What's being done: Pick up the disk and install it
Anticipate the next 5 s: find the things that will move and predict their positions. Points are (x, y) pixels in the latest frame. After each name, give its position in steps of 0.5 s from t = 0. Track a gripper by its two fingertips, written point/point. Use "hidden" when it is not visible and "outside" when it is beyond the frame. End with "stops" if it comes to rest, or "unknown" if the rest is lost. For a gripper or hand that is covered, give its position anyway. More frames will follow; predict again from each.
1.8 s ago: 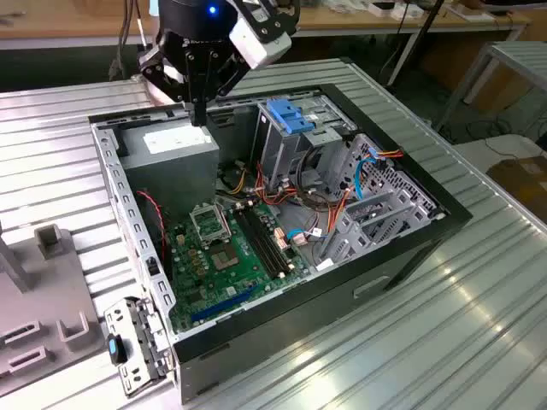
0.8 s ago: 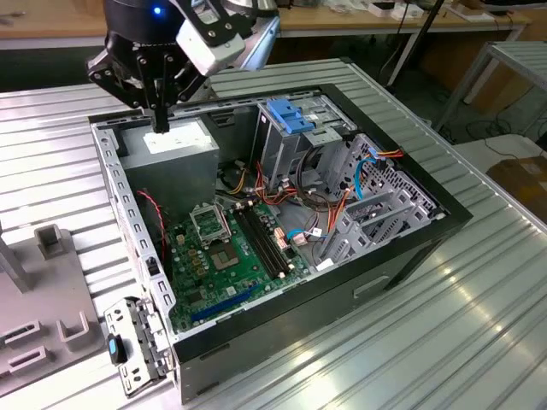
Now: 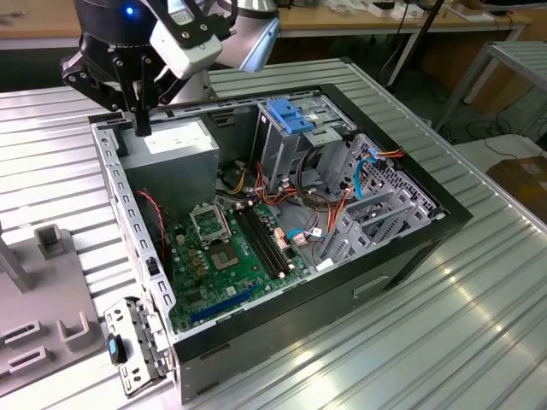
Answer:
gripper: (144, 133)/(144, 133) (138, 134)/(137, 134) (131, 135)/(130, 135) (125, 137)/(124, 137) (118, 138)/(118, 138) (113, 139)/(112, 139) (108, 140)/(107, 140) (101, 141)/(101, 141) (97, 142)/(96, 142) (93, 143)/(92, 143) (87, 143)/(87, 144)

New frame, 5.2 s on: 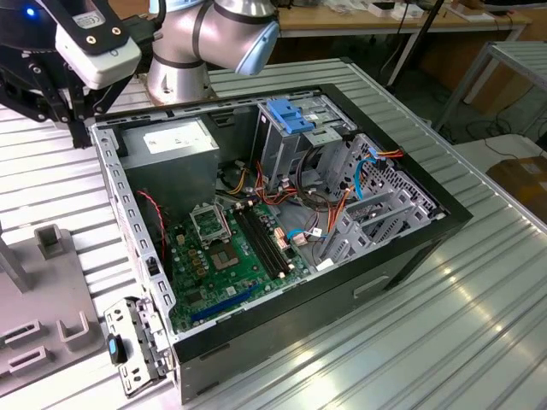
gripper: (84, 144)/(84, 144) (78, 145)/(78, 145) (72, 146)/(71, 147) (65, 148)/(65, 148) (58, 149)/(57, 149) (50, 150)/(50, 151) (40, 152)/(39, 152) (30, 154)/(30, 154) (10, 142)/(9, 142) outside outside

